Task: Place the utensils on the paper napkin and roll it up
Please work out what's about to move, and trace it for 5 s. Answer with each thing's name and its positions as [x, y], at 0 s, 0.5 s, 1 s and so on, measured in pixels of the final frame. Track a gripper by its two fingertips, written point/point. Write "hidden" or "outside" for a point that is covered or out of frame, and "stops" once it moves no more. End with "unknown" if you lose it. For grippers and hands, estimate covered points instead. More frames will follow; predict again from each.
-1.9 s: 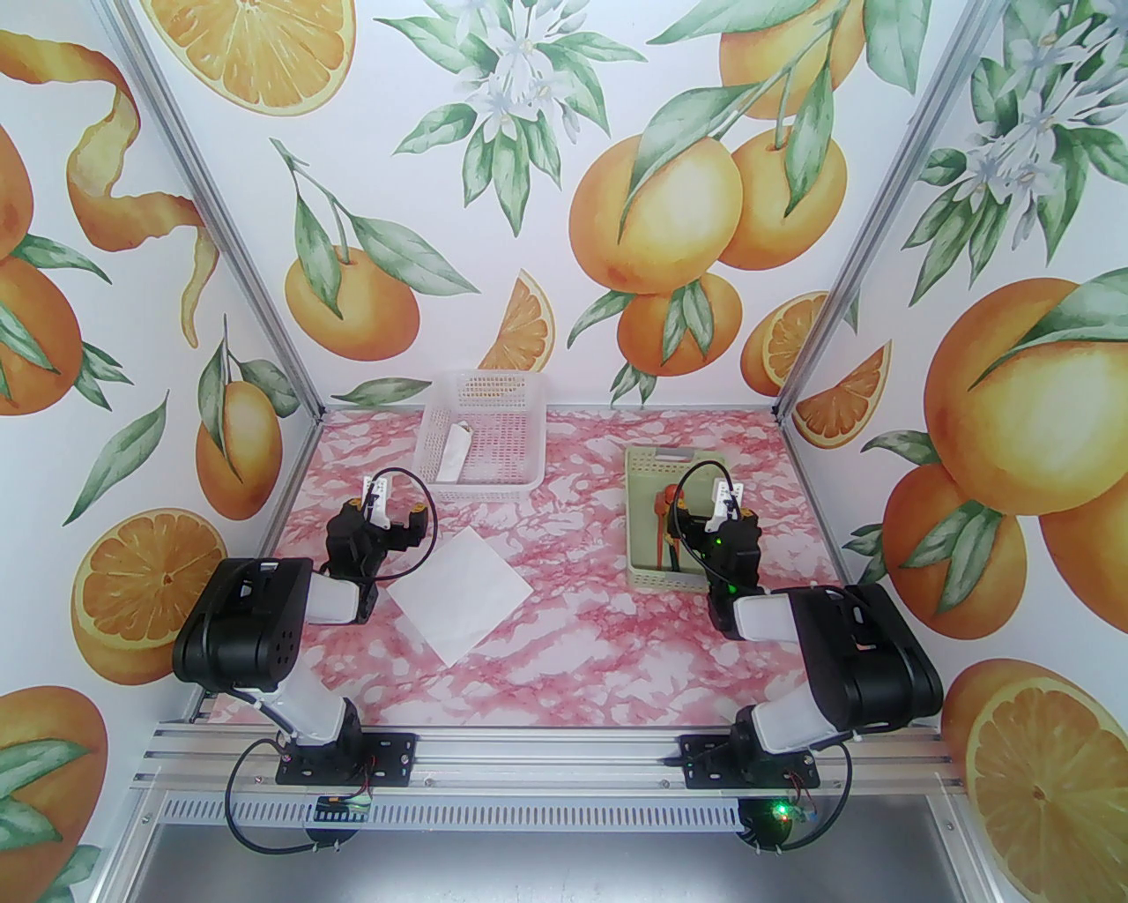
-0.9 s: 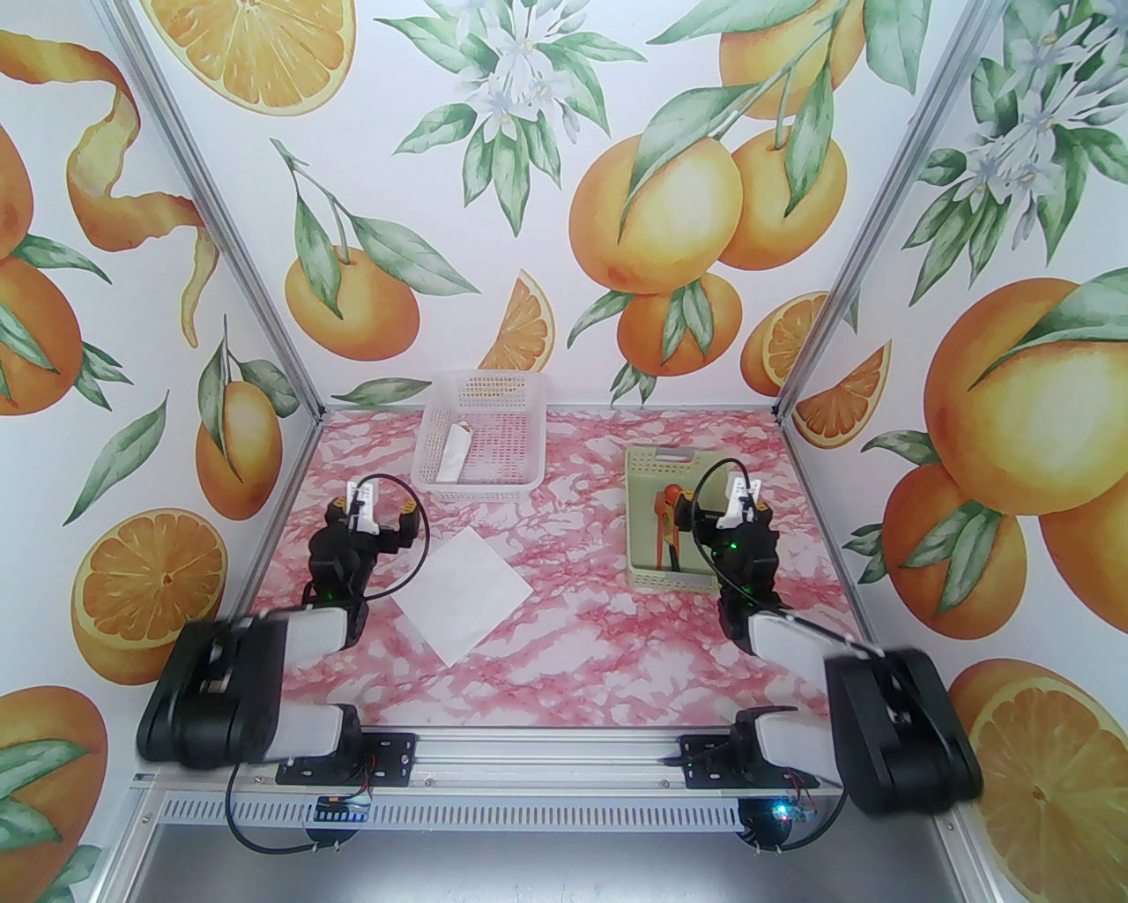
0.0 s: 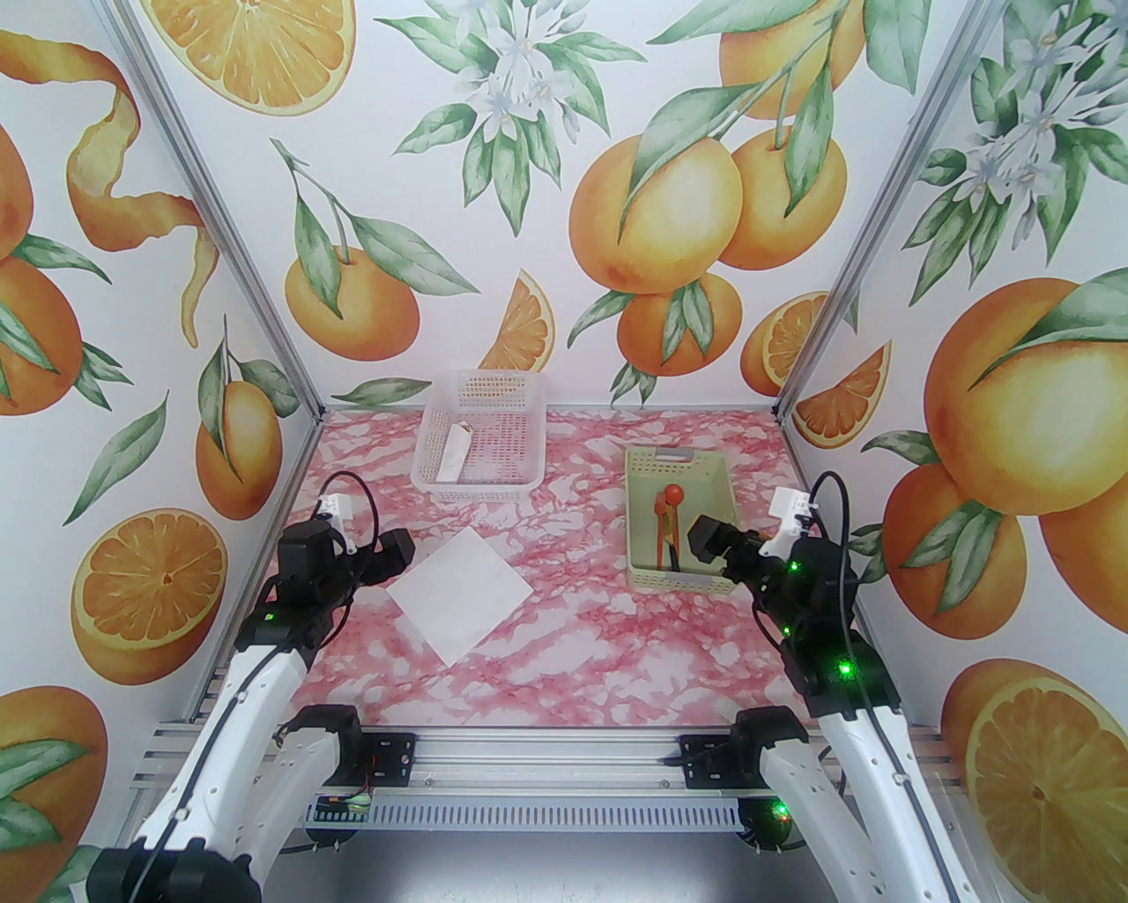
white paper napkin: [458, 594] [458, 594] [460, 594] [480, 596] [510, 602] [541, 610] stops
left gripper: [331, 504]/[347, 506] [374, 543]/[383, 547] [397, 570]/[403, 575] [419, 583]/[425, 588] [448, 589]/[454, 595] [479, 596]/[485, 601] [471, 573]/[478, 578] [431, 517]/[443, 522] [400, 473]/[417, 479] [407, 441]/[430, 453] [449, 465]/[470, 482]
right gripper: [775, 496]/[798, 499] [767, 506]/[790, 510] [766, 506]/[789, 510] [763, 506]/[786, 510] [757, 507]/[780, 510] [749, 508]/[772, 511] [726, 498]/[748, 500] [702, 493]/[721, 494] [682, 497]/[699, 497] [673, 506]/[689, 506] [663, 514]/[678, 514]

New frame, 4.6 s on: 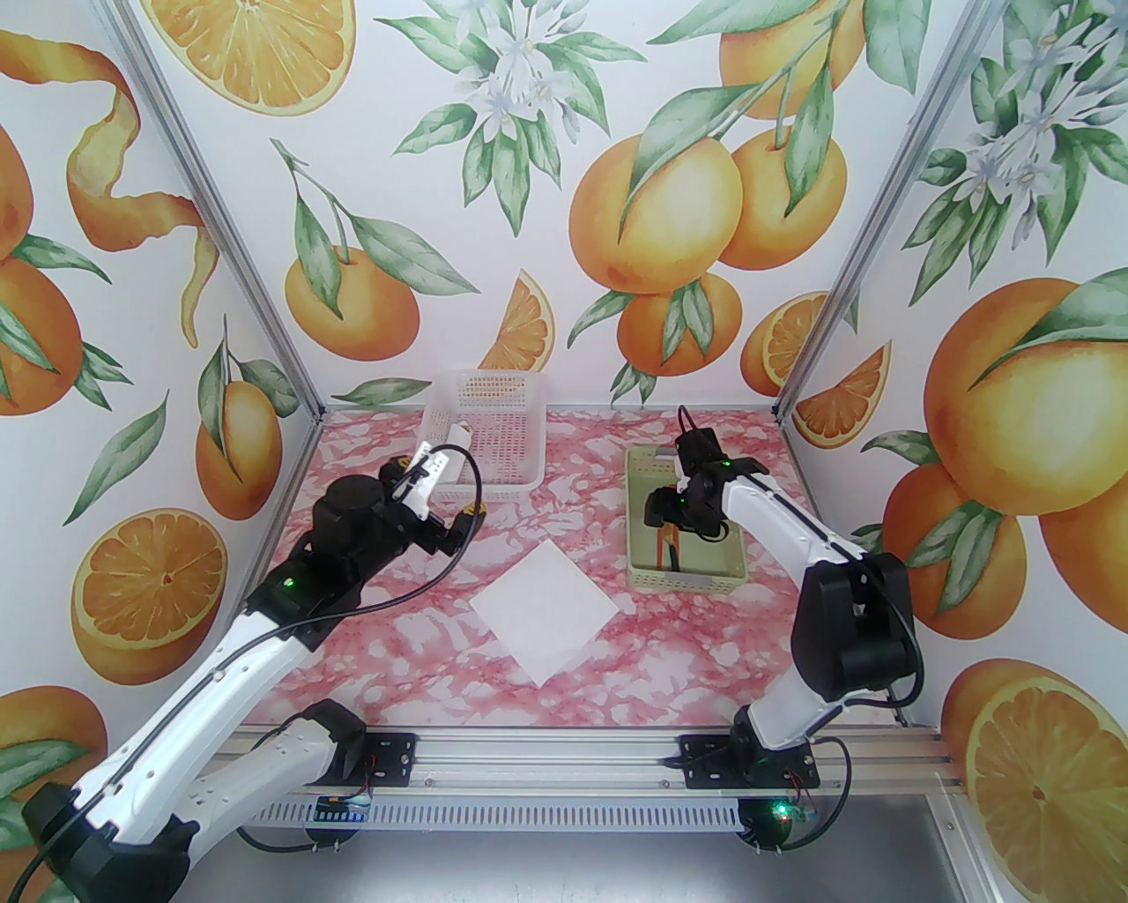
orange plastic fork: [661, 527] [661, 527] [661, 527] [661, 527] [661, 527] [660, 527] [660, 525] [663, 515] [663, 499] [642, 498] [597, 523]
left gripper: [426, 444]/[448, 459] [454, 471]/[476, 488] [461, 476]/[483, 494] stops
right gripper: [671, 508]/[687, 508] [661, 515]/[676, 515] [656, 522]/[669, 522] [654, 528]/[667, 528] [656, 531]/[665, 531] [657, 531]/[663, 531] [658, 529]/[664, 529] [661, 519]/[667, 519] [661, 504]/[667, 504] [640, 503]/[647, 503] [595, 529]/[602, 529]

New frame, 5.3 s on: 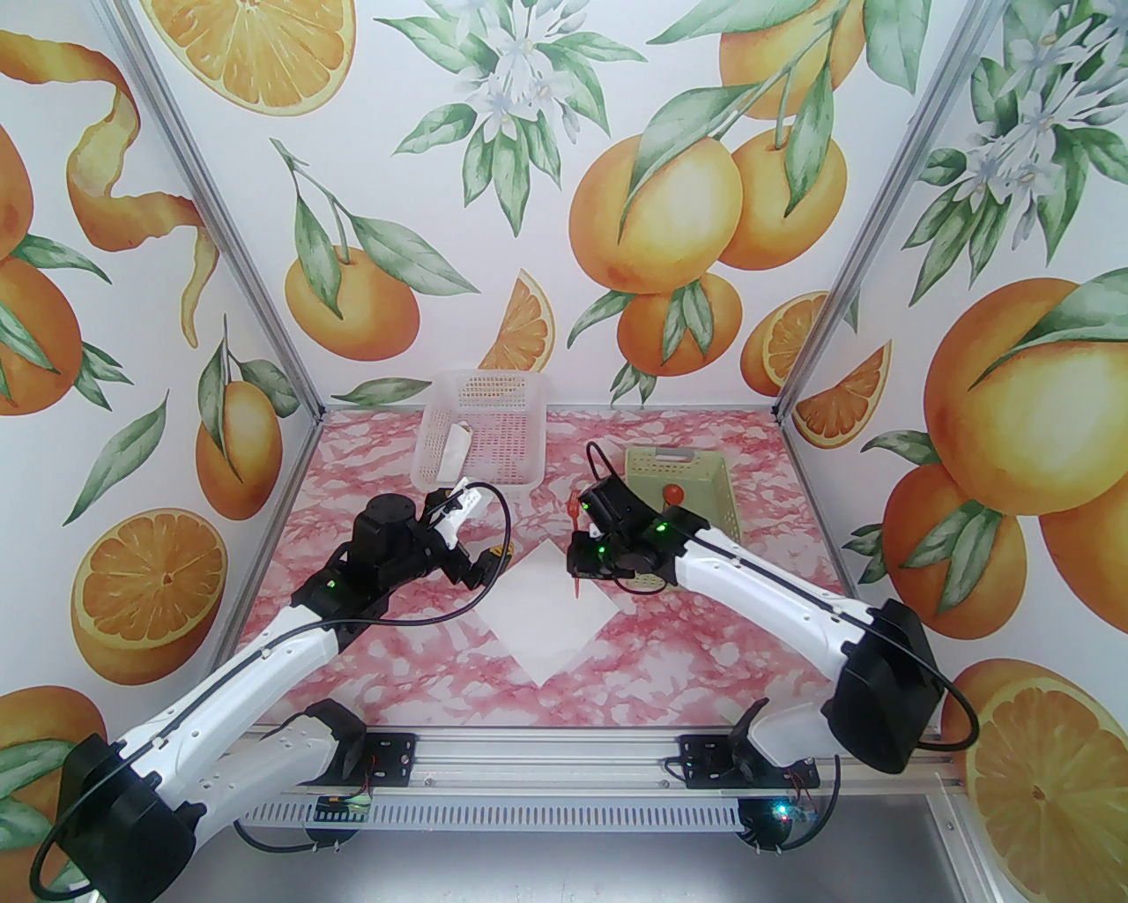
orange plastic fork: [575, 541] [559, 559] [549, 576] [546, 588] stops
right gripper: [573, 547]/[580, 547] [557, 564]/[564, 564] [547, 580]/[553, 580] [544, 592]/[549, 592] [543, 597]/[548, 597] [541, 598]/[549, 598] [538, 600]/[551, 600] [542, 583]/[557, 583] [584, 545]/[601, 545] [645, 503]/[662, 503] [690, 492]/[708, 492]

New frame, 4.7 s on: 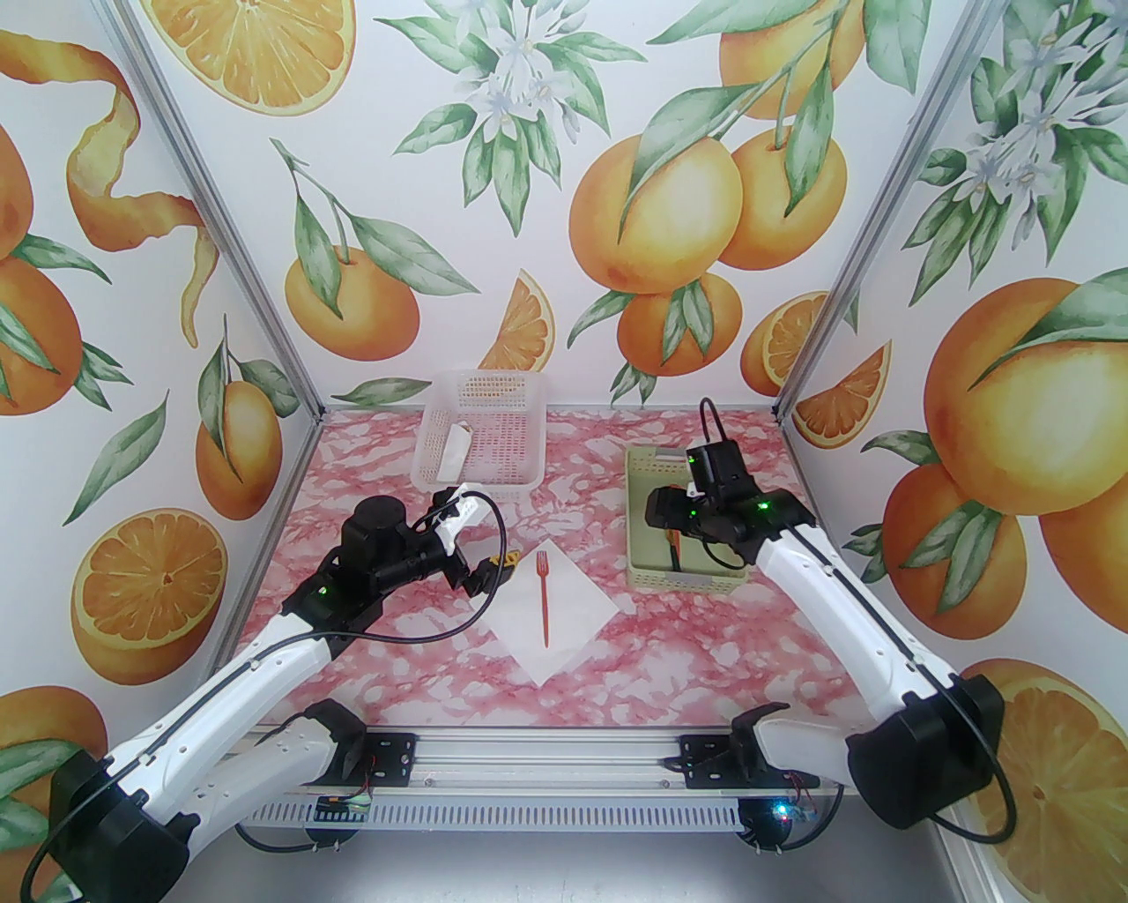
right gripper: [677, 492]/[694, 492] [700, 492]/[717, 492] [689, 501]/[707, 501] [681, 513]/[697, 513] [673, 526]/[688, 526] [668, 536]/[680, 536] stops

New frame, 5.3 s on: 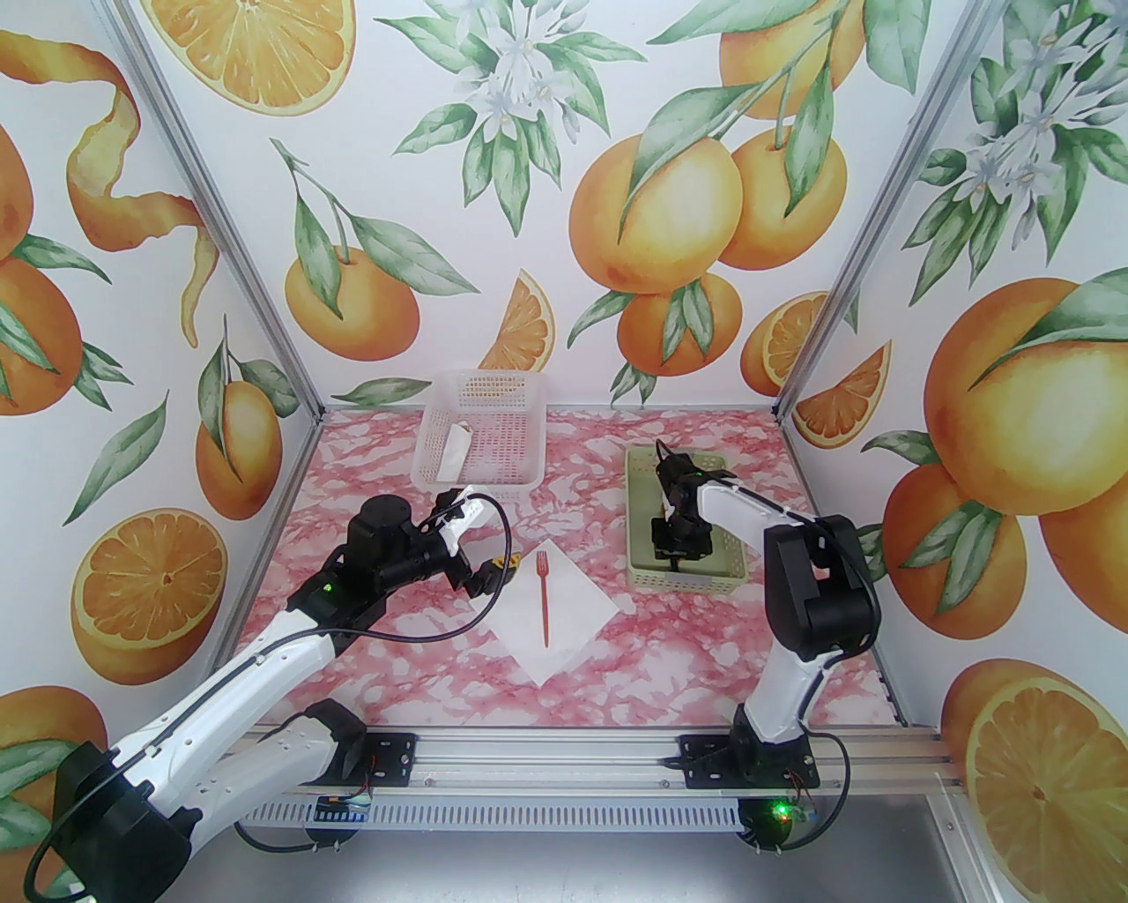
gold knife with dark handle: [671, 534] [670, 534] [668, 534] [670, 527] [673, 499] [642, 504] [578, 554] [566, 574] [553, 594] stops
right gripper: [665, 538]/[677, 538] [666, 541]/[673, 541] [666, 541]/[671, 541] [666, 533]/[673, 533] [670, 506]/[677, 506] [638, 513]/[645, 513] [577, 562]/[584, 562] [564, 581]/[570, 581] [552, 600]/[557, 600] stops

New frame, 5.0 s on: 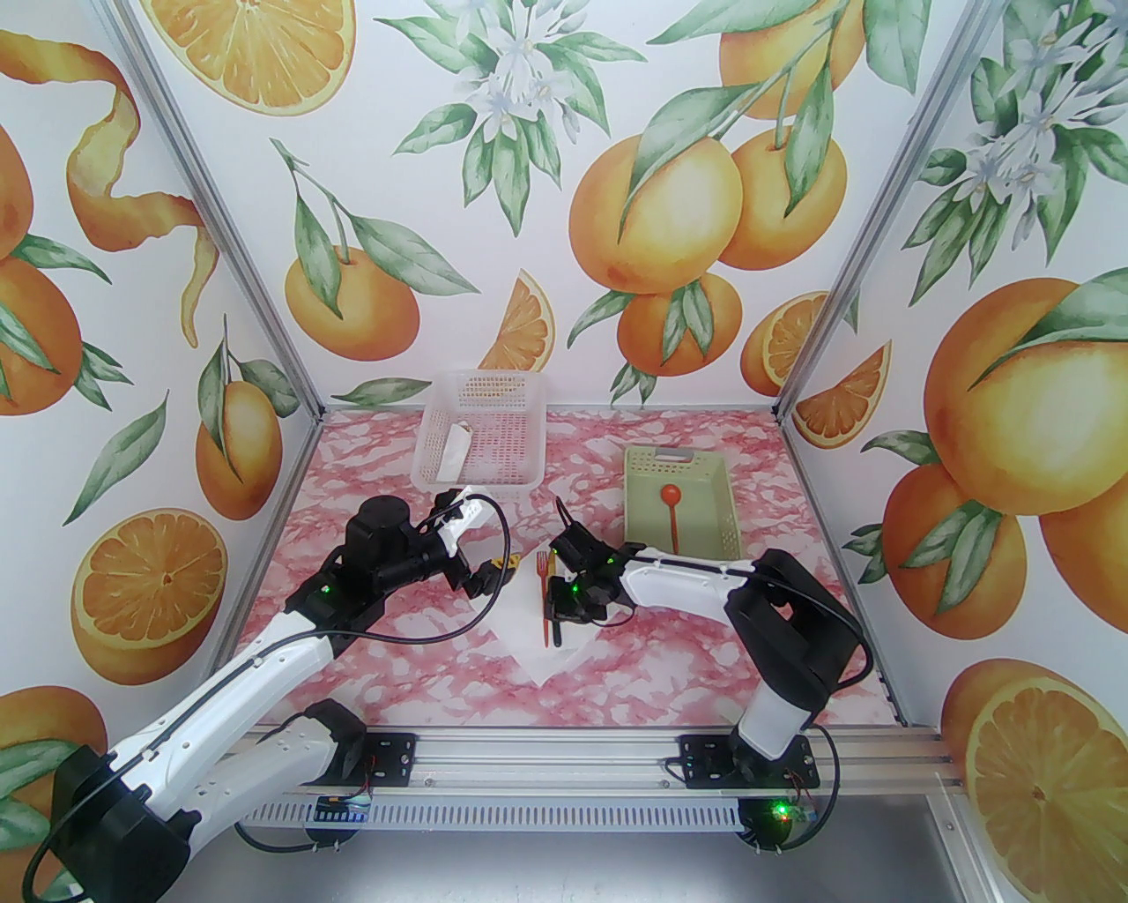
right gripper: [552, 603]/[559, 603] [549, 600]/[562, 600] [584, 568]/[599, 568] [629, 529]/[644, 529] [665, 499]/[680, 499] [666, 506]/[681, 506] [668, 513]/[682, 513] [672, 519]/[680, 519] [676, 518]/[681, 518] [680, 513]/[685, 513] [684, 504]/[689, 504]

